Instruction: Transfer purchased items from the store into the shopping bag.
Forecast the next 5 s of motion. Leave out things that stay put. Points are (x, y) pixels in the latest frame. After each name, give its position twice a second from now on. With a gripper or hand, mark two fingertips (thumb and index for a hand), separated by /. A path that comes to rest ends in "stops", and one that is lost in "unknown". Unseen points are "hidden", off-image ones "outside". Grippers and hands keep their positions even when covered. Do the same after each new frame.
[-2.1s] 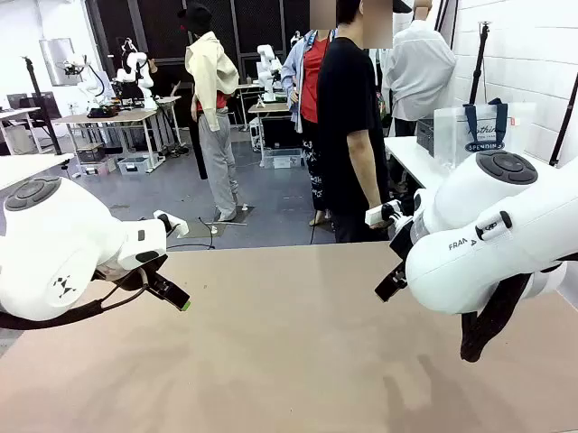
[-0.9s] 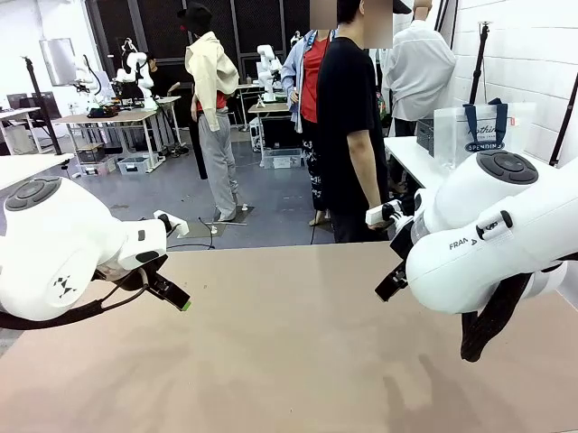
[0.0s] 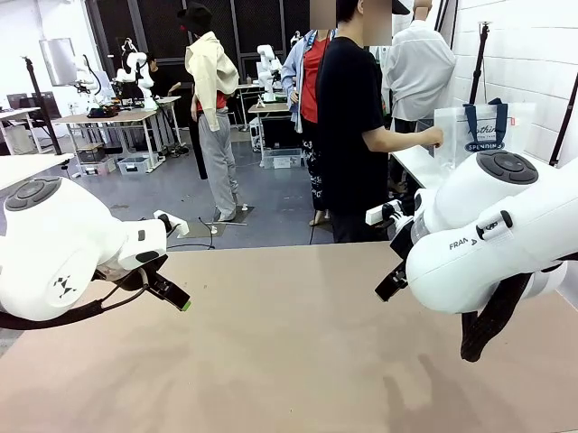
translucent shopping bag with blue handles: (483, 144) (479, 140) (474, 128) (469, 111) (450, 118) (429, 130) (360, 179) (320, 229) (311, 253) (309, 261) (309, 261)
hand on the left: (440, 131)/(443, 136) (440, 123)/(443, 129) (433, 113)/(436, 119) (422, 104)/(424, 109) (398, 110)/(401, 116) (371, 120)/(374, 126) (331, 143)/(336, 150) (312, 173)/(314, 180) (303, 191)/(304, 199) (293, 203)/(294, 214) (285, 225)/(279, 237)
hand on the right: outside (419, 150)/(417, 164) (420, 144)/(423, 158) (420, 134)/(430, 149) (399, 144)/(409, 159) (374, 156)/(382, 171) (355, 204)/(366, 222) (348, 226)/(358, 248) (341, 244)/(350, 267) (348, 241)/(354, 261) (387, 217)/(393, 229)
robot's left gripper: (186, 308)/(158, 290) (186, 308)/(158, 290) (186, 308)/(158, 290) (186, 308)/(158, 290) (186, 308)/(158, 290) (186, 308)/(158, 290) (186, 308)/(158, 290) (186, 308)/(158, 290) (186, 308)/(158, 290) (187, 306)/(159, 289) (206, 277)/(179, 264)
robot's right gripper: (410, 276)/(381, 298) (410, 276)/(381, 298) (410, 276)/(381, 298) (410, 276)/(381, 298) (410, 276)/(380, 298) (410, 276)/(380, 298) (410, 276)/(380, 298) (410, 276)/(380, 298) (410, 276)/(380, 298) (408, 276)/(378, 298) (409, 250)/(376, 267)

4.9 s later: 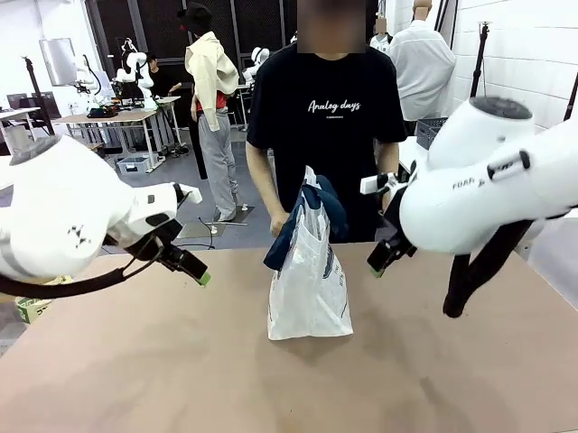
hand on the left: (287, 222)/(282, 235) (275, 237)/(269, 244) (282, 238)/(276, 247) (318, 231)/(313, 240) (353, 224)/(349, 233) (394, 193)/(391, 202) (422, 137)/(420, 147) (439, 131)/(438, 148) (454, 133)/(463, 146) (452, 135)/(460, 149) (452, 127)/(461, 140)
hand on the right: (385, 216)/(390, 227) (396, 223)/(404, 234) (377, 223)/(384, 235) outside outside outside (407, 176)/(401, 188) (424, 158)/(417, 170) (428, 144)/(435, 156) (428, 142)/(436, 154) (427, 137)/(436, 148)
robot's left gripper: (205, 284)/(178, 270) (212, 242)/(183, 233) (218, 234)/(190, 227) (233, 215)/(199, 216) (275, 196)/(239, 201) (281, 194)/(246, 201) (299, 200)/(262, 207) (303, 210)/(267, 217) (309, 211)/(272, 218) (309, 225)/(272, 231) (304, 228)/(277, 233)
robot's right gripper: (406, 258)/(374, 276) (422, 208)/(386, 223) (420, 197)/(384, 212) (410, 180)/(371, 187) (377, 165)/(339, 165) (373, 166)/(336, 165) (365, 179)/(328, 177) (354, 185)/(317, 182) (352, 194)/(315, 191) (350, 204)/(314, 201) (336, 205)/(313, 205)

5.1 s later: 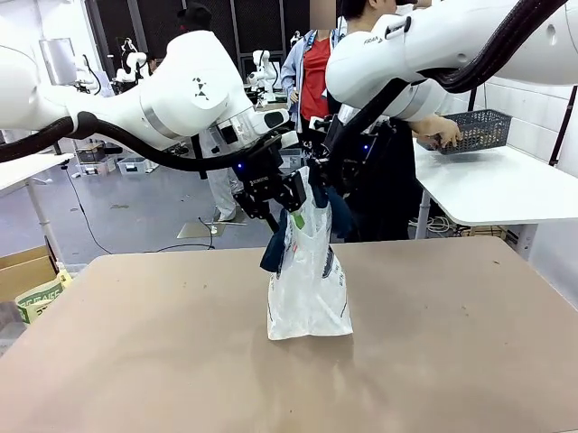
translucent shopping bag with blue handles: (309, 259) (307, 254) (301, 251) (286, 252) (268, 249) stops
dark gray plastic basket: (470, 132) (469, 123) (461, 130) (456, 147) (447, 170) (442, 204) (437, 238) (436, 258) (437, 265) stops
brown spiral notebook: (471, 136) (469, 127) (461, 135) (455, 152) (445, 175) (439, 208) (432, 241) (433, 260) (433, 266) (433, 267) (427, 269)
white tube with blue cap: hidden hidden hidden hidden hidden hidden (435, 262) (436, 281) (437, 290) stops
yellow tape measure: hidden hidden hidden hidden hidden hidden (402, 266) (402, 284) (402, 293) stops
black and red stapler: hidden hidden hidden hidden hidden hidden (442, 272) (442, 289) (442, 297) stops
hand on the left: (452, 125)/(461, 138) (449, 118)/(459, 128) (438, 124)/(448, 135) (423, 135)/(431, 148) (405, 141)/(401, 164) (395, 167)/(391, 193) (385, 192)/(380, 222) (382, 207)/(377, 236) (381, 213)/(372, 239) (385, 194)/(383, 209) (388, 205)/(388, 215)
hand on the right: (427, 136)/(436, 146) (425, 132)/(434, 140) outside outside outside outside (406, 194)/(423, 210) (407, 199)/(423, 217) (419, 193)/(423, 207) (422, 236)/(450, 250) (406, 258)/(464, 271)
robot's left gripper: (301, 229)/(278, 233) (282, 227)/(276, 228) (231, 234)/(230, 234) (208, 236)/(207, 236) (189, 235)/(188, 235) (191, 241)/(190, 241) stops
robot's right gripper: (335, 207)/(315, 206) (334, 206)/(331, 206) (371, 208)/(371, 208) (359, 209)/(358, 209) (339, 210)/(338, 210) (335, 211)/(335, 211) stops

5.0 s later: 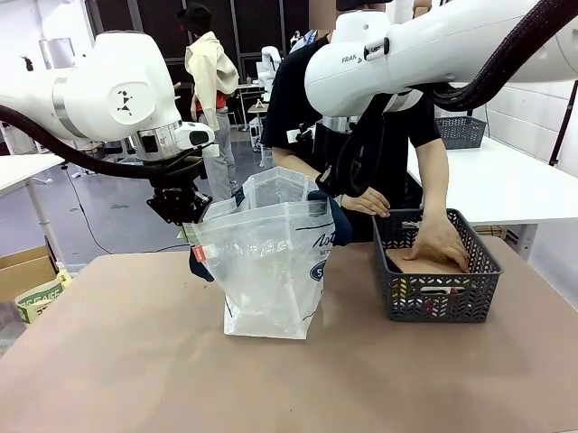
brown spiral notebook: (427, 269) (424, 211) (396, 182) (380, 177) (376, 176) (379, 175) (381, 174) (381, 171) (363, 153) (290, 138) (263, 172)
yellow and black screwdriver: hidden (428, 270) (428, 270) hidden hidden (421, 266) (428, 261) (420, 252) (430, 200) (396, 178) hidden
red and black handled tool: hidden (419, 266) (419, 266) (409, 264) (400, 258) (399, 253) (399, 253) stops
hand on the left: (388, 205)/(388, 215) (405, 180)/(404, 191) (372, 173)/(379, 189) (362, 164)/(369, 179) (358, 161)/(365, 175) (359, 160)/(366, 175) (359, 160)/(367, 174) (359, 158)/(366, 172) (338, 141)/(344, 155) (270, 119)/(263, 127) (252, 146)/(238, 152)
hand on the right: (406, 258)/(464, 271) (437, 186)/(456, 178) (443, 196)/(455, 195) (408, 250)/(439, 254) (398, 272)/(426, 280) (411, 268)/(435, 275) (418, 260)/(443, 269) (407, 254)/(431, 262) (422, 203)/(437, 211) (394, 175)/(397, 188) (377, 174)/(376, 189)

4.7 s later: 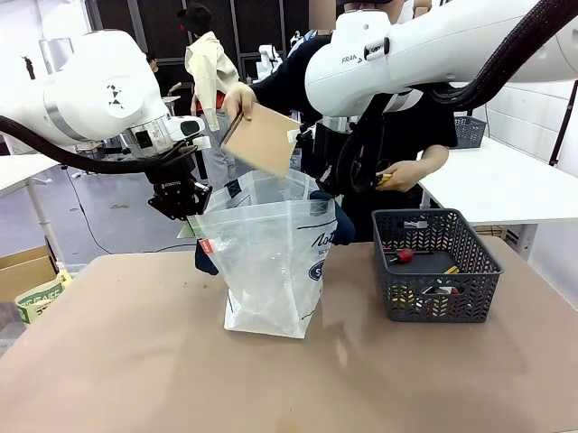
brown spiral notebook: (261, 139) (264, 195) (268, 250) (270, 279) (273, 290) stops
yellow and black screwdriver: (381, 179) hidden hidden hidden (272, 135) (269, 218) (294, 290) (296, 289) stops
white tube with blue cap: (437, 291) (437, 291) (437, 291) (437, 291) (437, 291) (437, 291) (437, 291) (437, 291) (435, 291) (431, 286) (429, 260)
yellow tape measure: (402, 295) (402, 295) (402, 295) (402, 295) (402, 295) (402, 295) (402, 295) (402, 295) (403, 294) (408, 291) (418, 263)
black and red stapler: (443, 299) (443, 299) (443, 299) (443, 299) (443, 299) (443, 299) (443, 299) (443, 299) (444, 296) (447, 291) (448, 277)
hand on the left: (247, 117)/(233, 122) (255, 165)/(241, 171) (262, 213)/(250, 221) (257, 192)/(250, 205) (246, 125)/(245, 144) (253, 137)/(253, 151) (279, 156)/(283, 169) (356, 219)/(368, 225) (409, 265)/(417, 271) (421, 279)/(413, 292) (425, 251)/(420, 272)
hand on the right: (380, 174)/(379, 189) (375, 174)/(374, 189) (369, 175)/(369, 189) (333, 157)/(330, 174) (277, 126)/(270, 149) (259, 208)/(270, 218) (275, 132)/(265, 151) (372, 217)/(385, 228) (429, 272)/(454, 280) (428, 277)/(449, 289) (433, 261)/(461, 276)

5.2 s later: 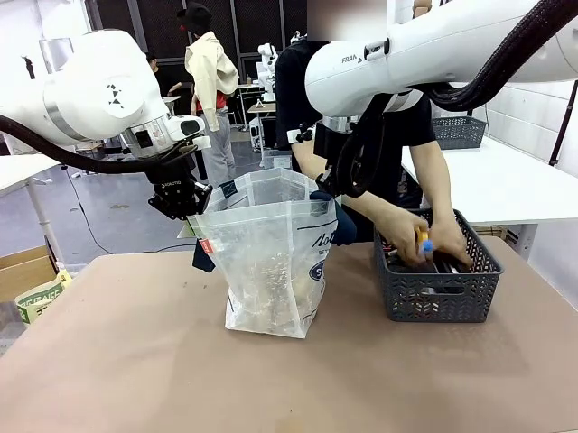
white tube with blue cap: (424, 244) (381, 186) (296, 149) (240, 144) (244, 177) (248, 237) (252, 304) (253, 318) stops
yellow tape measure: (422, 240) (385, 182) (307, 147) (255, 140) (255, 166) (261, 225) (267, 292) (268, 305) stops
yellow utility knife: (442, 256) (423, 201) (343, 154) (281, 135) (271, 156) (272, 216) (276, 287) (277, 301) stops
black and red stapler: (449, 265) (435, 216) (341, 176) (272, 164) (269, 187) (270, 238) (273, 296) (274, 308) stops
hand on the left: (424, 230)/(423, 259) (385, 177)/(388, 199) (308, 138)/(305, 162) (257, 127)/(245, 153) (261, 157)/(239, 180) (273, 150)/(259, 169) (288, 132)/(286, 147) (349, 156)/(347, 170) (402, 235)/(402, 253) (415, 256)/(412, 271) (416, 255)/(413, 270)
hand on the right: (436, 250)/(469, 265) (420, 203)/(450, 222) (335, 159)/(349, 184) (273, 144)/(277, 171) (267, 174)/(280, 194) (304, 172)/(315, 188) (351, 162)/(358, 176) (412, 235)/(419, 243) (424, 258)/(434, 262) (422, 259)/(430, 265) (433, 239)/(441, 248)

